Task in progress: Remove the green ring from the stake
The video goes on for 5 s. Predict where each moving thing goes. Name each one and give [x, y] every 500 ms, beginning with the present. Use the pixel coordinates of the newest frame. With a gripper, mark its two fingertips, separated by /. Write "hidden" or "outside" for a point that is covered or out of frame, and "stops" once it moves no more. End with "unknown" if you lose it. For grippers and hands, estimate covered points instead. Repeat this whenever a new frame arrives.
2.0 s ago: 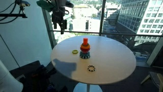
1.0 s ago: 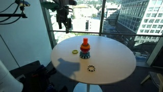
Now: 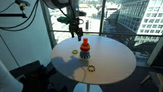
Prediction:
dark green ring: [85, 45] [85, 45] [85, 45] [85, 45] [85, 45] [85, 45] [85, 45] [85, 44] [86, 42] [87, 39] [87, 36]
gripper: [79, 41]/[73, 38] [80, 42]/[74, 39] [84, 44]/[78, 41] [86, 46]/[81, 43] [88, 46]/[82, 43] [88, 46]/[83, 42] [87, 46]/[82, 42] [87, 47]/[82, 43] [86, 46]/[83, 43] [87, 43]/[84, 41] [88, 37]/[85, 35]

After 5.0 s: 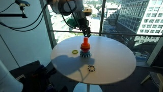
dark green ring: [87, 36] [90, 34] [93, 39] [92, 49] [90, 58] [90, 62] [90, 64] stops
gripper: [88, 37]/[85, 35] [91, 35]/[87, 33] [94, 41]/[90, 37] [92, 52]/[89, 47] [90, 60]/[88, 55] [91, 64]/[88, 59] [91, 65]/[88, 59] [90, 64]/[86, 57] [84, 59]/[81, 52] [81, 48]/[77, 43] [79, 38]/[74, 35]

